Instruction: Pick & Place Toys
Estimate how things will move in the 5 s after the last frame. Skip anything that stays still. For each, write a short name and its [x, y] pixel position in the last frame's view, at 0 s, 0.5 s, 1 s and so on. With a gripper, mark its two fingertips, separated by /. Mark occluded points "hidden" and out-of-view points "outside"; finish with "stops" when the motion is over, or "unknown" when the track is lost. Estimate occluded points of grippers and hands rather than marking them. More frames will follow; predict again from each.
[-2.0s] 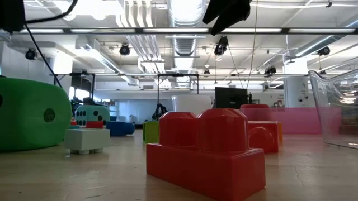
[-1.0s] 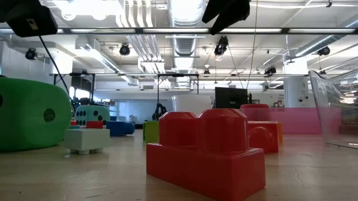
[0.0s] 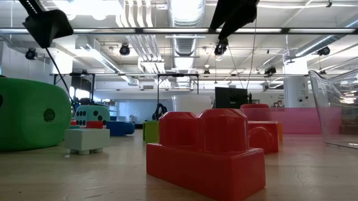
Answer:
red toy block: [68, 125] [68, 125] [68, 125] [68, 125] [68, 125] [68, 125] [68, 125] [69, 125] [70, 123] [68, 114] [70, 92]
light blue toy block: [69, 132] [69, 132] [69, 132] [69, 132] [69, 132] [69, 132] [69, 132] [76, 132] [79, 132] stops
robot's left gripper: [47, 47]/outside [61, 50]/[17, 5] [69, 67]/[71, 41] [50, 106]/[35, 99] [49, 120]/[41, 119] [51, 129]/[47, 129] [52, 130]/[49, 130] [56, 131]/[52, 130] [51, 131]/[49, 130] [44, 126]/[44, 126] [57, 91]/[57, 91]
robot's right gripper: [213, 30]/[220, 39] [216, 33]/[226, 42] [214, 39]/[229, 53] [214, 39]/[229, 53] [214, 38]/[229, 52] [214, 38]/[228, 52] [214, 38]/[228, 52] [214, 38]/[228, 52] [214, 38]/[228, 52] [214, 38]/[228, 52] [207, 29]/[221, 48]

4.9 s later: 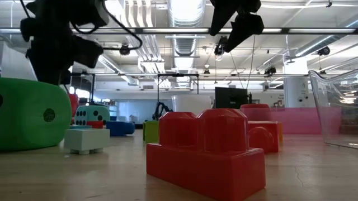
red toy block: [65, 105] [78, 65] hidden hidden hidden hidden hidden hidden hidden hidden hidden
robot's left gripper: [51, 101]/[51, 101] [115, 7]/[115, 7] outside outside outside outside outside [143, 9]/outside [138, 8]/outside [138, 12]/outside [138, 14]/outside
robot's right gripper: [213, 35]/[226, 51] outside/[175, 7] outside outside outside outside outside outside outside outside outside

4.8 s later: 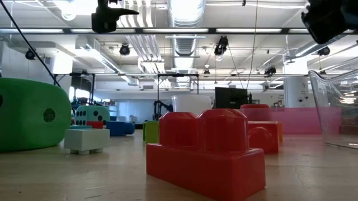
red toy block: hidden hidden [357, 111] [357, 112] [357, 118] [356, 128] [357, 131] stops
robot's left gripper: [138, 13]/outside [136, 16]/outside [136, 17]/outside [136, 17]/outside [136, 17]/outside [136, 17]/outside [136, 17]/outside [135, 17]/outside [125, 12]/outside [105, 6]/outside [103, 10]/outside
robot's right gripper: outside outside outside outside outside outside outside outside/[347, 39] [284, 37]/[261, 49] [274, 80]/[243, 84] [276, 121]/[239, 120]

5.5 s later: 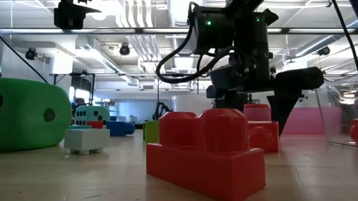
orange toy block: hidden hidden [257, 104] [268, 45] [306, 8] hidden hidden hidden hidden hidden hidden
robot's right gripper: [274, 140]/[240, 135] [268, 138]/[244, 135] [264, 110]/[243, 113] [276, 45]/[264, 61] outside/[324, 17] outside outside outside outside outside outside

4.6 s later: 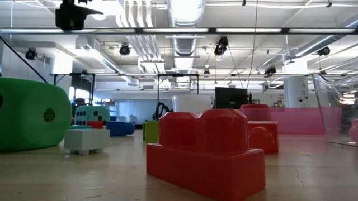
robot's left gripper: [103, 14]/outside [104, 14]/outside [104, 14]/outside [105, 16]/outside [105, 33]/[113, 7] [93, 57]/[106, 38] [89, 60]/[103, 41] [89, 59]/[102, 41] [80, 55]/[92, 35] stops
robot's right gripper: outside outside outside outside outside outside [266, 8]/[271, 38] [241, 70]/[246, 85] [242, 111]/[246, 118] [250, 136]/[252, 138] [263, 149]/[258, 146]

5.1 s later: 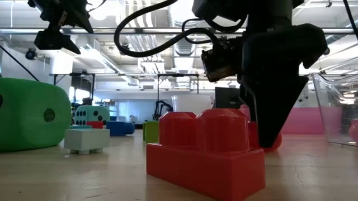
red toy block: [255, 137] [246, 113] [255, 81] [319, 32] hidden hidden hidden hidden hidden hidden hidden
robot's right gripper: [263, 148]/[258, 146] [257, 148]/[254, 147] [263, 82]/[259, 91] outside/[356, 31] outside outside outside outside outside outside outside

